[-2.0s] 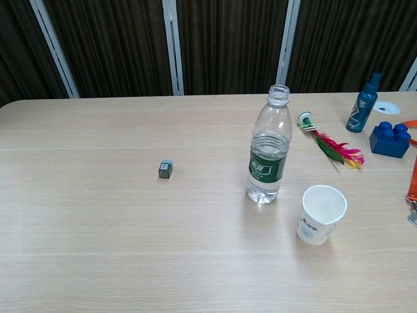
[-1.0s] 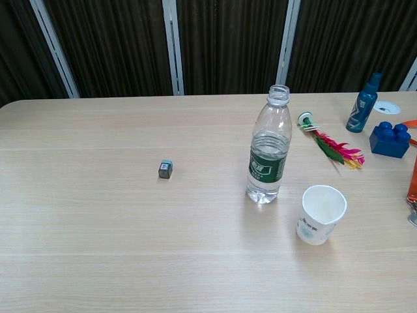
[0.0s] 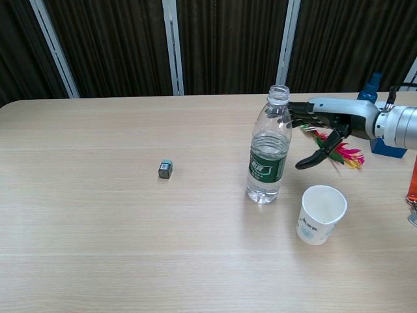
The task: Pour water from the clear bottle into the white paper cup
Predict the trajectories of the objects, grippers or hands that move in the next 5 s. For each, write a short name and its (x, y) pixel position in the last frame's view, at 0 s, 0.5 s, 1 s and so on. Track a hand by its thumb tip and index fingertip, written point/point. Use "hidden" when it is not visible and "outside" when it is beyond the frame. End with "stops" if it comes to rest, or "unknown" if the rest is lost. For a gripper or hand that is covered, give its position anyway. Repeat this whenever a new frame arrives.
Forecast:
clear water bottle with green label: (269, 147) (269, 147) (269, 147) (268, 147) (269, 147) (289, 113) (366, 100) (412, 143) (414, 153) (397, 155) (383, 158)
five-fingered robot hand: (296, 166)/(267, 111) (276, 169)/(249, 115) (262, 171)/(239, 120) (255, 170)/(236, 136) (254, 165)/(247, 148) (271, 131)/(267, 117) (350, 124)/(343, 106) (404, 171)/(392, 142) (409, 187)/(394, 132) (394, 184)/(367, 136) (382, 183)/(353, 138)

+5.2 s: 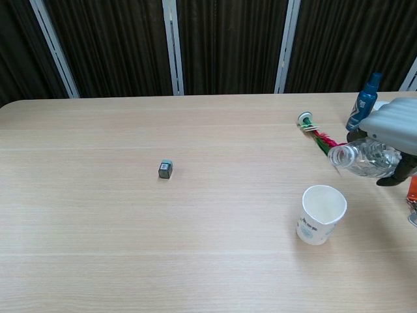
clear water bottle with green label: (377, 158) (376, 163) (379, 160) (381, 158) (382, 159) (380, 152) (373, 138) (349, 113) (317, 128) (308, 138) (310, 138)
five-fingered robot hand: (377, 183)/(348, 139) (375, 186)/(345, 143) (379, 183)/(347, 143) (382, 179)/(348, 142) (385, 178)/(350, 142) (377, 175)/(349, 134) (362, 165)/(344, 123) (329, 139)/(325, 112) (297, 147)/(295, 125) (287, 149)/(289, 130) (290, 149)/(289, 129)

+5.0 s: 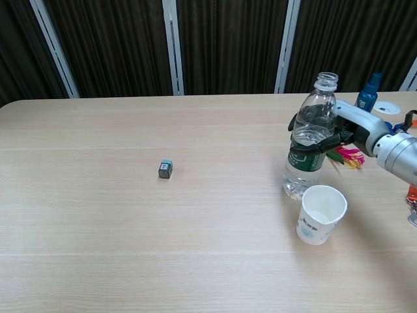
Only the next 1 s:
five-fingered robot hand: (290, 149)/(289, 129) (296, 155)/(290, 119) (322, 169)/(306, 114)

